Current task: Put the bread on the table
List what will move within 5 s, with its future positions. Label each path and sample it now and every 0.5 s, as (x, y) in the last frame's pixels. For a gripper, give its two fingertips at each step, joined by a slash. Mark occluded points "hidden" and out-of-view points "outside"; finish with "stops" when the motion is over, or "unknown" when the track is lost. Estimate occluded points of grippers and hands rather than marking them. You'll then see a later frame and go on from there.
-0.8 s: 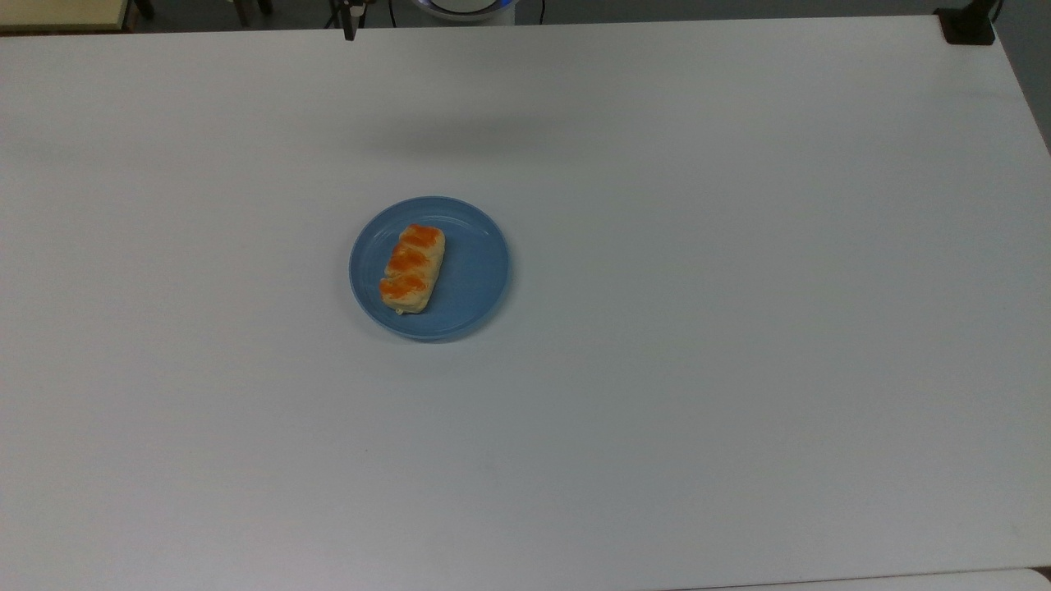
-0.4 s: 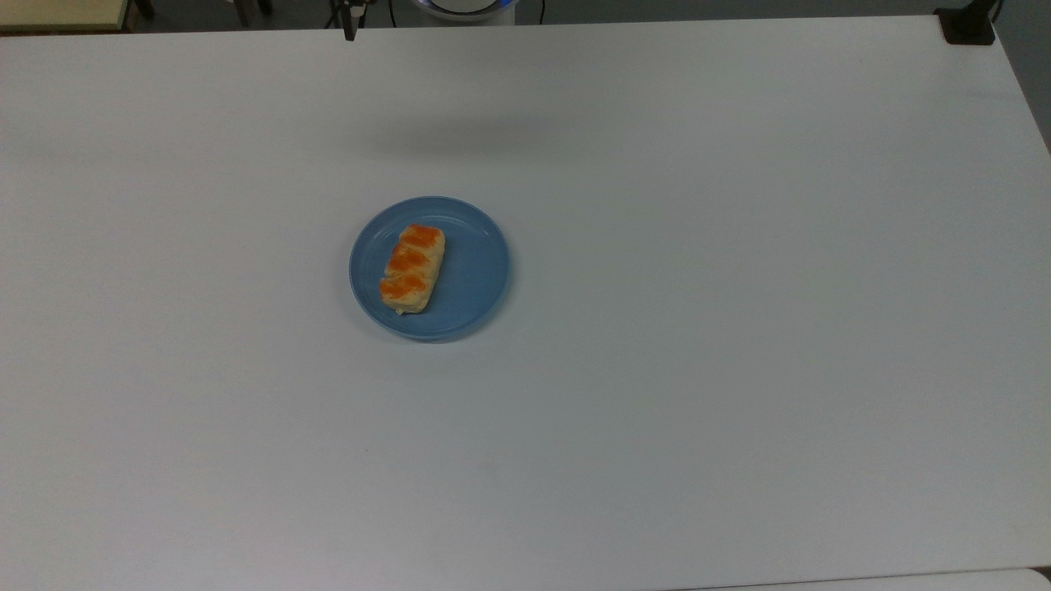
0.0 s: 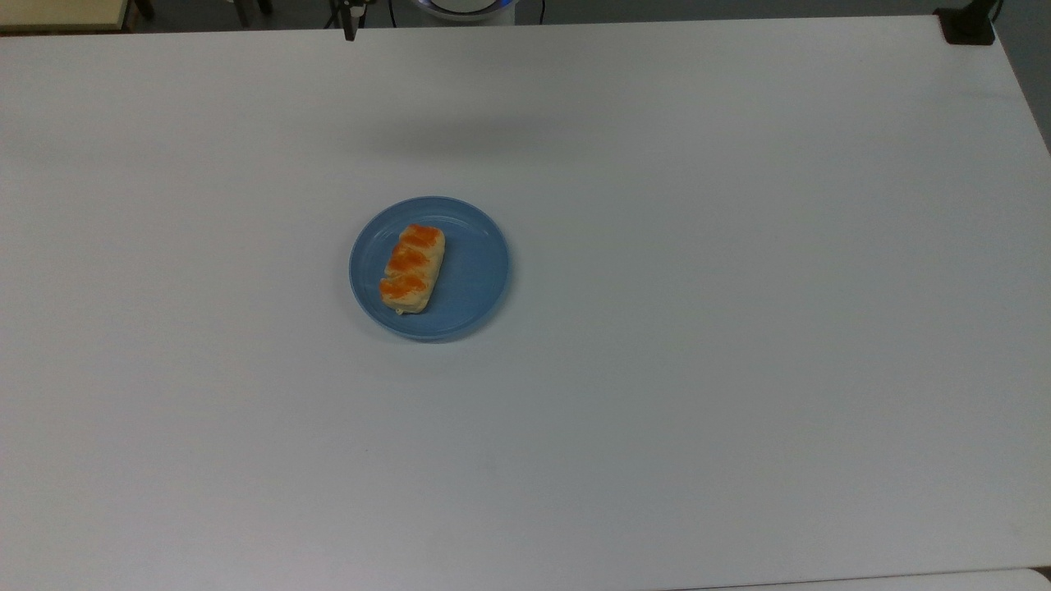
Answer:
golden bread roll: (412, 269) (412, 269) (412, 269) (412, 269) (412, 269) (412, 269) (423, 273) (498, 242) (580, 236) (596, 260) (596, 263)
black two-finger gripper: (245, 25)/(350, 39) (242, 25)/(347, 39) (241, 37)/(345, 51) (267, 103)/(364, 114) (323, 209)/(406, 221) (367, 240)/(442, 252) (408, 253)/(458, 262) (483, 224)/(531, 227) (560, 223)/(608, 214) (575, 250)/(621, 238) (554, 249)/(624, 234)

